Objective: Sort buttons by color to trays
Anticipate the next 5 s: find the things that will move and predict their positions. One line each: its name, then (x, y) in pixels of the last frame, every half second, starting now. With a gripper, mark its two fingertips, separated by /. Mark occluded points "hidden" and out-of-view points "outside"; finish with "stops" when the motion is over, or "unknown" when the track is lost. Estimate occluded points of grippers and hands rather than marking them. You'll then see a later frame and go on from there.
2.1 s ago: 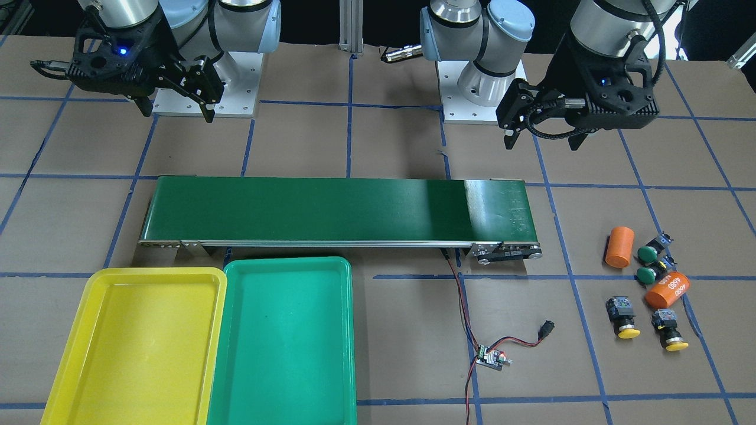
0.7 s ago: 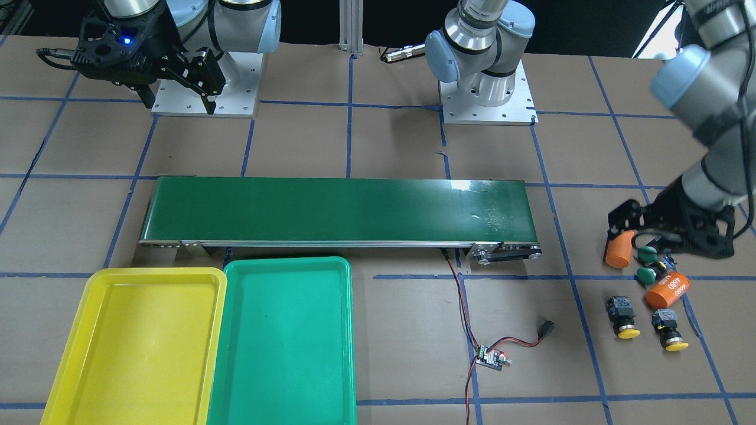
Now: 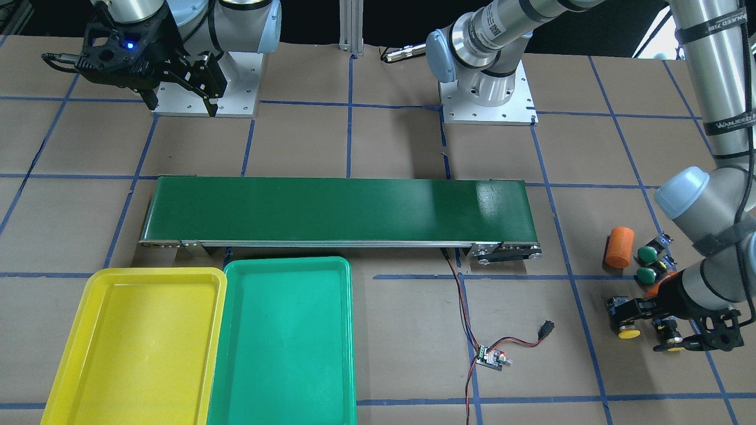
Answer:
yellow push button: (622, 316) (622, 316) (609, 297) (586, 272) (527, 230) (490, 208) (478, 210) (469, 211) (463, 211) (455, 211) (446, 211)
yellow push button: (669, 329) hidden hidden (669, 329) (669, 329) (669, 329) (669, 329) (669, 329) (669, 329) (663, 326) (637, 307)
robot's left gripper: (655, 315)/(617, 319) (632, 318)/(603, 321) (624, 312)/(607, 314) (591, 269)/(573, 269) (513, 211)/(496, 211) (495, 210)/(476, 210) (538, 214)/(498, 218) (626, 261)/(585, 266) (700, 331)/(657, 331) (686, 338)/(647, 336) (671, 325)/(648, 324)

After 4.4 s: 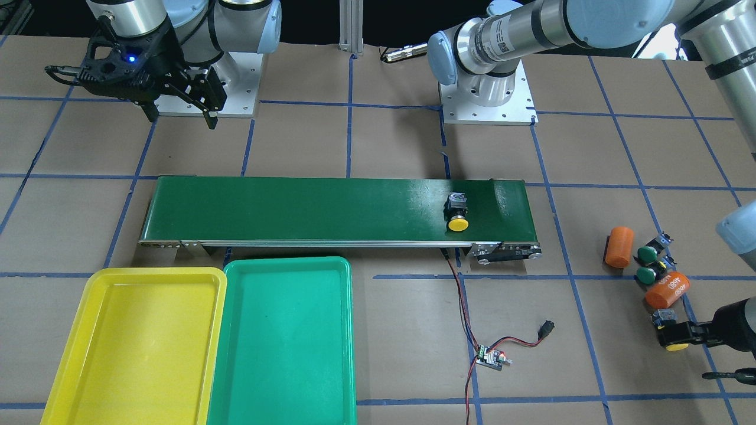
yellow push button: (457, 211) (448, 211) (438, 211) (429, 211) (422, 211) (415, 211) (405, 211) (395, 211) (387, 211) (380, 211) (373, 211)
yellow push button: (669, 329) (643, 310) (616, 292) (590, 273) (541, 246) (495, 223) (482, 224) (471, 224) (463, 224) (456, 224) (449, 224)
robot's left gripper: (693, 341)/(652, 339) (675, 327)/(646, 326) (663, 320)/(645, 321) (597, 277)/(577, 276) (516, 219)/(497, 219) (488, 220)/(470, 219) (501, 211)/(462, 209) (573, 227)/(530, 227) (684, 274)/(639, 270) (688, 302)/(646, 288) (679, 310)/(640, 294)
robot's right gripper: (211, 124)/(157, 117) (211, 124)/(157, 117) (209, 124)/(155, 117) (209, 124)/(155, 117) (209, 124)/(155, 117) (210, 124)/(156, 117) (211, 127)/(157, 120) (211, 127)/(157, 121) (203, 130)/(149, 123) (192, 135)/(138, 126) (180, 160)/(126, 148)

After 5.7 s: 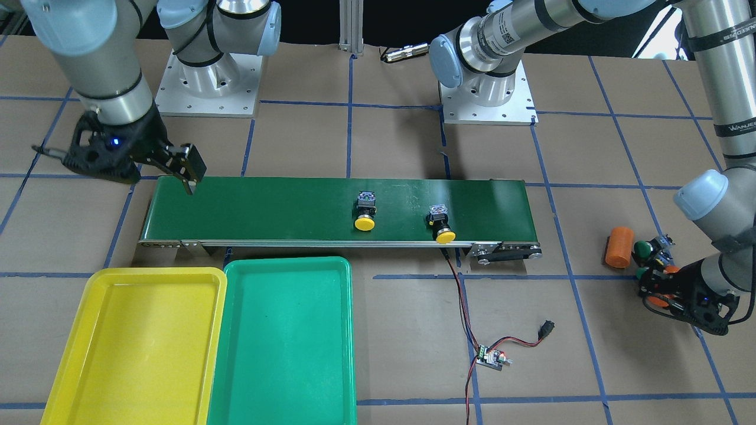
yellow push button: (365, 211) (354, 211) (344, 211) (335, 211) (327, 211) (319, 211) (310, 211) (301, 214) (291, 220) (280, 226) (231, 246)
yellow push button: (441, 224) (430, 224) (419, 224) (411, 224) (403, 224) (394, 224) (387, 224) (379, 224) (370, 224) (362, 223) (353, 223)
orange cylinder with white print: (667, 288) hidden hidden hidden hidden (466, 200) (459, 200) (451, 201) (443, 201) (435, 201) (427, 201)
robot's left gripper: (663, 301)/(640, 288) (615, 275)/(593, 256) (524, 231)/(508, 211) (483, 215)/(469, 196) (487, 220)/(463, 192) (558, 231)/(521, 202) (664, 253)/(622, 231) (680, 282)/(642, 256) (671, 289)/(636, 262) (667, 287)/(634, 260) (661, 283)/(641, 266)
robot's right gripper: (198, 212)/(147, 202) (231, 244)/(184, 239) (260, 224)/(211, 225) (289, 219)/(242, 220) (297, 219)/(252, 217) (304, 217)/(259, 215) (315, 217)/(272, 214) (315, 217)/(274, 213) (302, 219)/(277, 216) (294, 226)/(278, 224) (235, 264)/(218, 260)

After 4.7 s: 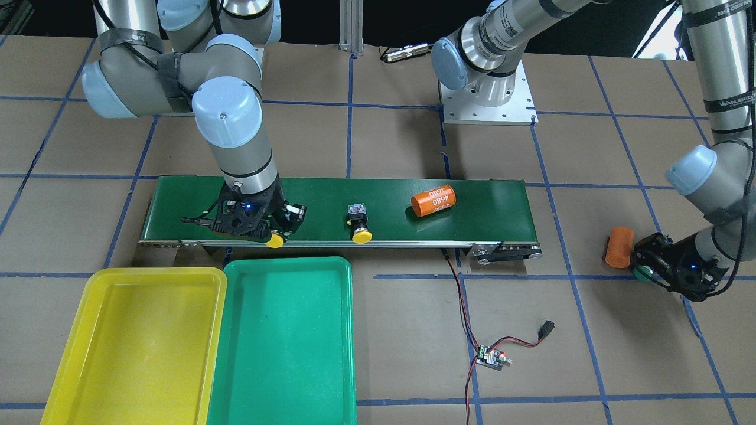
yellow push button: (276, 228) (205, 257) (133, 287) (115, 307) (117, 323) (118, 336) stops
yellow push button: (359, 223) (350, 223) (340, 223) (332, 223) (323, 223) (315, 223) (307, 223) (298, 223) (289, 223) (281, 223) (272, 224)
orange cylinder with white print: (432, 201) (424, 201) (416, 201) (408, 201) (400, 201) (392, 202) (385, 204) (379, 205) (370, 205) (361, 204) (352, 204)
green push button: (651, 266) (638, 254) (625, 243) (579, 232) (521, 220) (471, 211) (460, 210) (452, 210) (444, 210) (435, 210) (427, 210)
robot's left gripper: (667, 288)/(634, 261) (662, 276)/(650, 266) (646, 252)/(632, 244) (545, 218)/(530, 215) (486, 204)/(472, 204) (485, 217)/(467, 218) (533, 223)/(490, 221) (624, 228)/(581, 217) (656, 245)/(618, 228) (639, 255)/(604, 236) (630, 258)/(599, 239)
robot's right gripper: (281, 237)/(265, 235) (201, 279)/(184, 275) (128, 297)/(109, 295) (116, 313)/(97, 311) (121, 323)/(85, 319) (141, 318)/(88, 313) (149, 270)/(95, 266) (189, 204)/(133, 203) (246, 202)/(195, 200) (282, 217)/(235, 217) (290, 226)/(246, 225)

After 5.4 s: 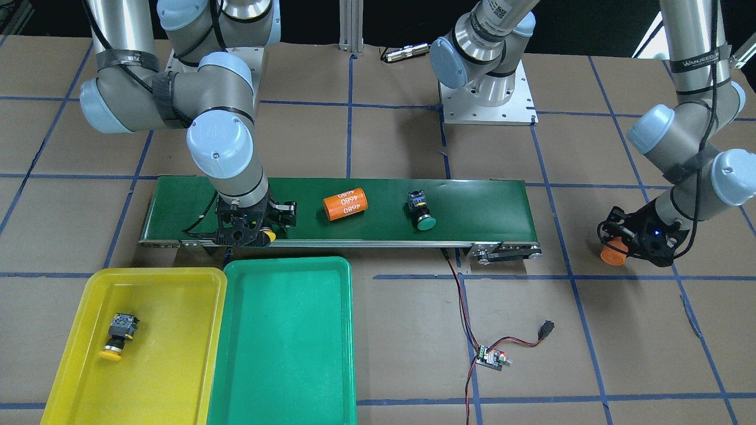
yellow push button: (266, 224) (227, 248) (189, 272) (167, 297) (152, 322) (144, 335) stops
orange cylinder with white print: (345, 204) (338, 204) (331, 204) (323, 204) (315, 204) (307, 204) (299, 204) (291, 204) (282, 204) (274, 204) (265, 204)
plain orange cylinder: (617, 247) (565, 225) (513, 204) (488, 199) (472, 200) (461, 201) (454, 201) (446, 202) (438, 202) (429, 202) (421, 202)
green push button: (421, 210) (414, 210) (407, 210) (399, 210) (392, 210) (384, 210) (376, 210) (368, 210) (360, 210) (352, 210) (343, 210)
green push button: hidden hidden (652, 246) (652, 246) (652, 246) (652, 246) (652, 246) (652, 246) (653, 247) (625, 242) (567, 230)
robot's left gripper: (621, 254)/(602, 242) (591, 239)/(573, 223) (518, 212)/(506, 195) (482, 211)/(472, 194) (519, 223)/(492, 189) (630, 242)/(592, 211) (673, 251)/(643, 218) (679, 258)/(654, 224) (661, 266)/(639, 234) (658, 252)/(649, 240) (612, 235)/(603, 222)
robot's right gripper: (285, 226)/(247, 224) (272, 229)/(252, 227) (218, 262)/(196, 259) (158, 314)/(137, 310) (138, 332)/(117, 327) (148, 335)/(100, 325) (150, 303)/(99, 293) (148, 193)/(90, 183) (178, 152)/(121, 146) (189, 153)/(134, 148) (192, 152)/(137, 147)

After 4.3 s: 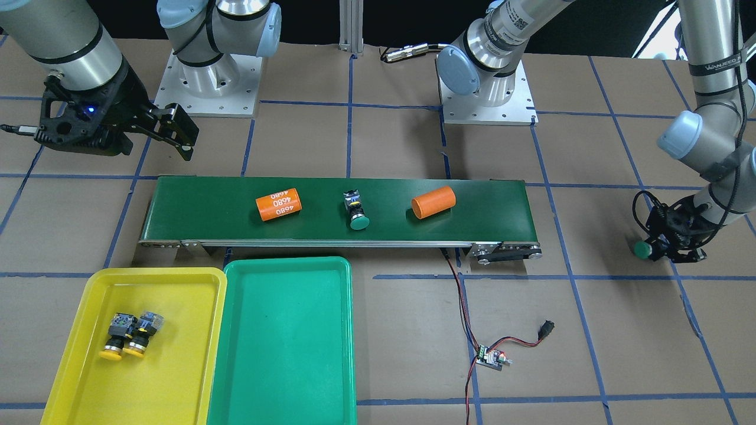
orange cylinder with white print: (278, 204) (269, 204) (261, 204) (252, 204) (243, 204) (238, 204) (229, 204) (218, 204) (209, 204) (201, 204) (189, 203)
plain orange cylinder: (433, 202) (425, 202) (417, 202) (409, 202) (400, 202) (395, 202) (387, 202) (376, 202) (369, 202) (362, 202) (350, 202)
green push button: (356, 210) (347, 210) (339, 210) (330, 210) (321, 210) (316, 210) (308, 210) (297, 210) (289, 210) (281, 210) (271, 210)
green push button: (653, 248) (595, 236) (537, 224) (486, 213) (477, 209) (470, 206) (461, 205) (451, 205) (442, 205) (435, 205) (425, 205)
robot's left gripper: (656, 261)/(641, 242) (645, 243)/(636, 231) (564, 228)/(554, 215) (488, 216)/(476, 206) (481, 208)/(467, 204) (503, 205)/(463, 199) (547, 178)/(495, 171) (564, 151)/(507, 144) (564, 146)/(507, 141) (567, 151)/(509, 146) (568, 152)/(510, 147)
robot's right gripper: (186, 154)/(131, 148) (190, 153)/(135, 148) (202, 151)/(148, 146) (213, 150)/(158, 147) (216, 151)/(163, 146) (230, 151)/(178, 146) (247, 163)/(196, 160) (271, 172)/(223, 172) (284, 181)/(238, 182) (290, 195)/(246, 196) (290, 203)/(250, 204)

